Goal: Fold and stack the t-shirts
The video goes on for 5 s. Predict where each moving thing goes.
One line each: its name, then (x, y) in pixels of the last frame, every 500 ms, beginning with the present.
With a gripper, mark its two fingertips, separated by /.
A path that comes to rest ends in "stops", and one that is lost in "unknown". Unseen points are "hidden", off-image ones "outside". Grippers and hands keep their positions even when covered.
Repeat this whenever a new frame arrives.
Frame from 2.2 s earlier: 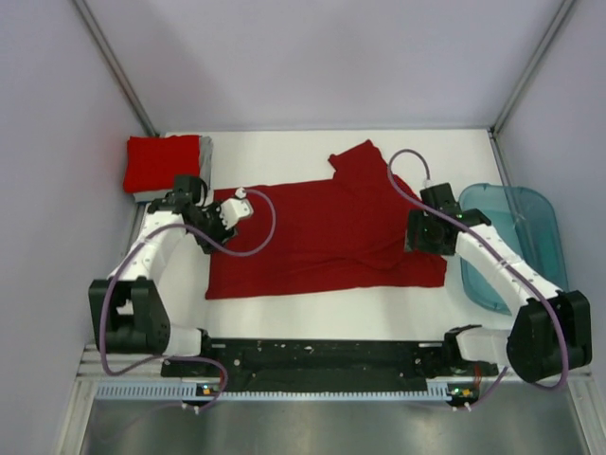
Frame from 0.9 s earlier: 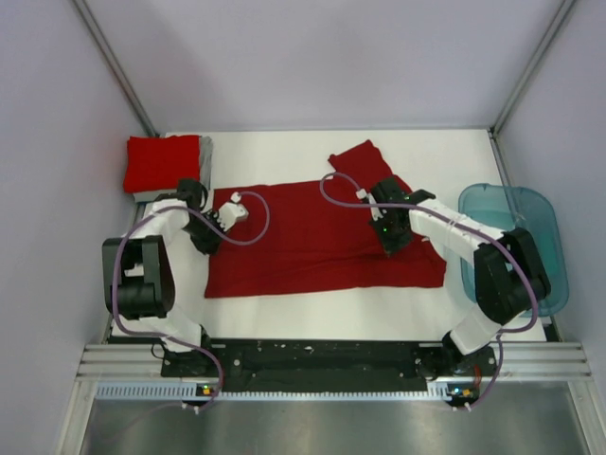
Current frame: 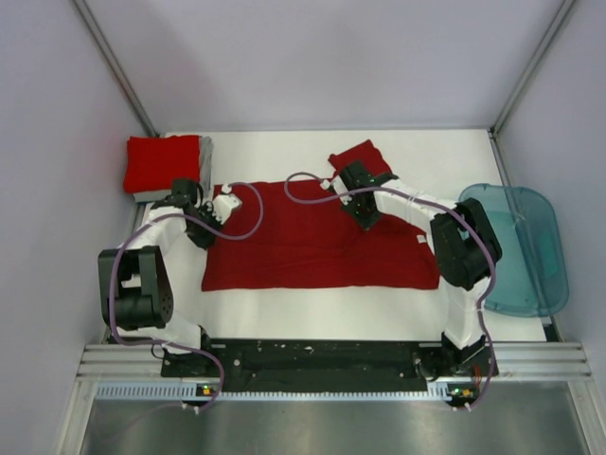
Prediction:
dark red t-shirt: (326, 228) (325, 228) (325, 227) (325, 227) (325, 227) (325, 227) (322, 235) (319, 255) (319, 264) stops
robot's left gripper: (213, 244)/(213, 244) (214, 246)/(214, 246) (213, 244)/(213, 244) (199, 234)/(211, 242) (209, 254)/(220, 269) (212, 274)/(220, 290) (215, 282)/(215, 282) (202, 314)/(202, 314) (186, 247)/(204, 267) (188, 209)/(205, 215) (195, 206)/(211, 215)
robot's right gripper: (367, 226)/(368, 225) (359, 226)/(362, 222) (335, 221)/(346, 215) (373, 234)/(407, 233) (415, 262)/(439, 280) (427, 276)/(443, 292) (429, 282)/(430, 283) (431, 306)/(432, 306) (407, 262)/(441, 281) (353, 177)/(383, 173) (356, 179)/(375, 176)

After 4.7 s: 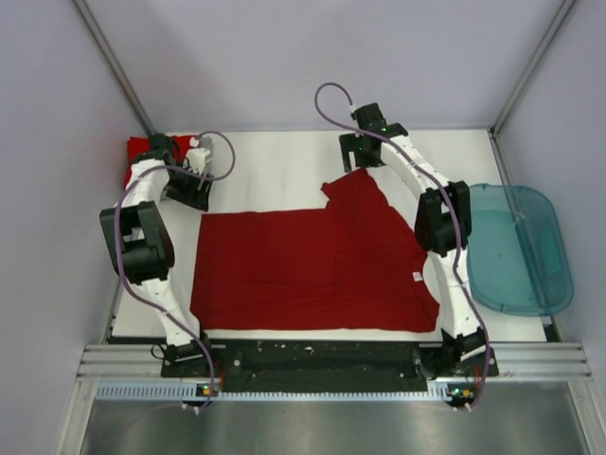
dark red t-shirt: (319, 264) (319, 264) (319, 265) (319, 266) (315, 277) (316, 284) stops
robot's left gripper: (190, 202)/(207, 209) (198, 204)/(212, 214) (208, 211)/(215, 221) (212, 221)/(212, 221) (203, 226)/(203, 226) (207, 266)/(207, 266) (199, 244)/(199, 244) (201, 257)/(201, 257) (198, 258)/(201, 275) (266, 230)/(269, 244) (352, 241)/(357, 253)
robot's right gripper: (348, 170)/(374, 165) (360, 179)/(363, 179) (361, 185)/(361, 185) (364, 181)/(365, 181) (389, 222)/(390, 222) (400, 264)/(401, 264) (415, 253)/(416, 253) (414, 271)/(415, 271) (409, 278)/(426, 282) (408, 282)/(421, 288) (411, 287)/(412, 288)

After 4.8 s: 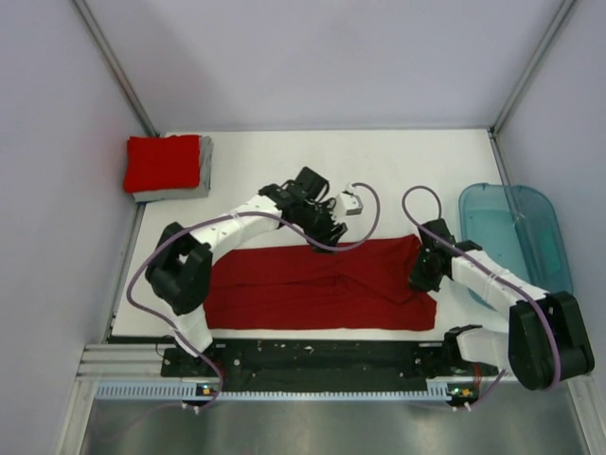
dark red t-shirt: (315, 287) (315, 286) (315, 286) (315, 286) (315, 286) (315, 286) (315, 286) (315, 287) (315, 287) (315, 286) (315, 268)
robot's left gripper: (331, 241)/(335, 253) (366, 250)/(370, 259) (362, 248)/(367, 259) (365, 254)/(366, 256) (366, 254)/(366, 254) (354, 248)/(354, 248) (347, 244)/(347, 244) (338, 239)/(348, 250) (344, 259)/(347, 263) (338, 258)/(343, 267) (258, 241)/(263, 246)
robot's right gripper: (411, 287)/(412, 288) (410, 286)/(415, 288) (407, 284)/(416, 287) (410, 287)/(412, 287) (412, 280)/(413, 281) (409, 257)/(410, 257) (405, 245)/(406, 245) (394, 234)/(409, 236) (395, 271)/(396, 272) (403, 263)/(403, 263) (402, 248)/(403, 249)

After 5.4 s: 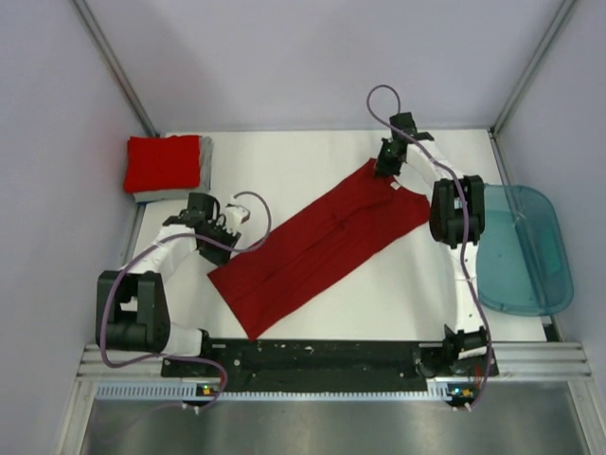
dark red t-shirt: (314, 246) (315, 244) (317, 243) (339, 228) (340, 227) (340, 227) (340, 228) (342, 230) (345, 224) (347, 212) (348, 210)
robot's left gripper: (222, 258)/(228, 262) (219, 269)/(224, 273) (227, 275)/(231, 281) (253, 285)/(257, 299) (263, 277)/(260, 297) (261, 292)/(257, 308) (261, 297)/(261, 297) (257, 307)/(257, 307) (281, 251)/(281, 251) (302, 209)/(302, 209) (309, 199)/(309, 199)
robot's right gripper: (374, 176)/(374, 176) (397, 180)/(398, 180) (401, 209)/(402, 209) (391, 169)/(401, 173) (336, 236)/(350, 217) (332, 327)/(329, 312) (329, 320)/(329, 317) (336, 322)/(336, 321) (357, 269)/(357, 268) (372, 232)/(372, 231) (374, 223)/(374, 222)

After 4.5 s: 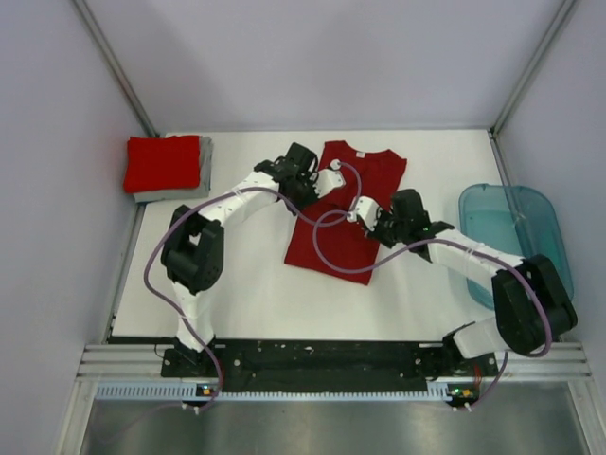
dark red t-shirt: (347, 211) (348, 209) (348, 209) (348, 209) (348, 209) (344, 220) (331, 249) (321, 272) (328, 268) (327, 268) (323, 272)
robot's left gripper: (302, 208)/(302, 208) (309, 199)/(309, 199) (299, 174)/(308, 187) (295, 205)/(298, 220) (294, 246)/(294, 262) (292, 254)/(292, 254) (266, 272)/(266, 272) (263, 268)/(263, 268) (296, 222)/(296, 222) (286, 227)/(286, 227) (264, 255)/(264, 255)
robot's right gripper: (372, 232)/(372, 231) (374, 223)/(374, 222) (379, 208)/(389, 195) (362, 258)/(367, 240) (368, 280)/(368, 270) (370, 276)/(370, 275) (356, 293)/(356, 292) (361, 289)/(361, 288) (387, 251)/(388, 251) (371, 259)/(372, 258) (348, 308)/(349, 308)

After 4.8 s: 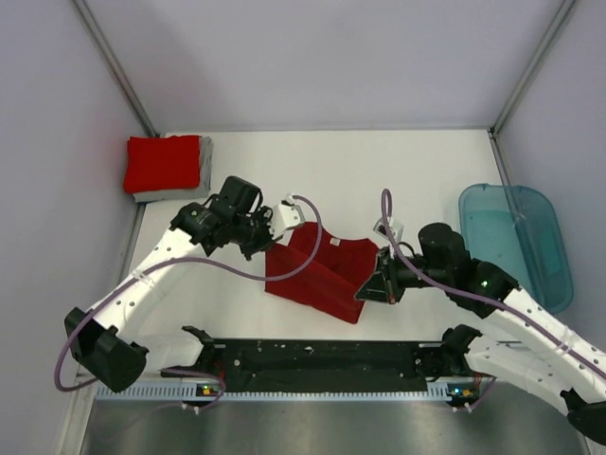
dark red t-shirt: (323, 271) (322, 273) (325, 271) (330, 266) (336, 259) (348, 251) (348, 251) (350, 247) (350, 245) (349, 244) (341, 243)
robot's left gripper: (269, 247)/(269, 247) (265, 257)/(265, 257) (286, 239)/(286, 239) (301, 223)/(301, 223) (311, 212)/(313, 215) (312, 185)/(319, 194) (317, 211)/(319, 213) (319, 211)/(322, 214) (297, 212)/(318, 220) (311, 227)/(325, 229) (314, 229)/(314, 229)
robot's right gripper: (355, 294)/(355, 294) (353, 300)/(354, 299) (372, 275)/(373, 275) (383, 253)/(384, 253) (388, 250)/(390, 250) (394, 227)/(400, 228) (383, 218)/(389, 218) (386, 229)/(389, 230) (386, 219)/(407, 225) (380, 236)/(399, 241) (384, 230)/(409, 236)

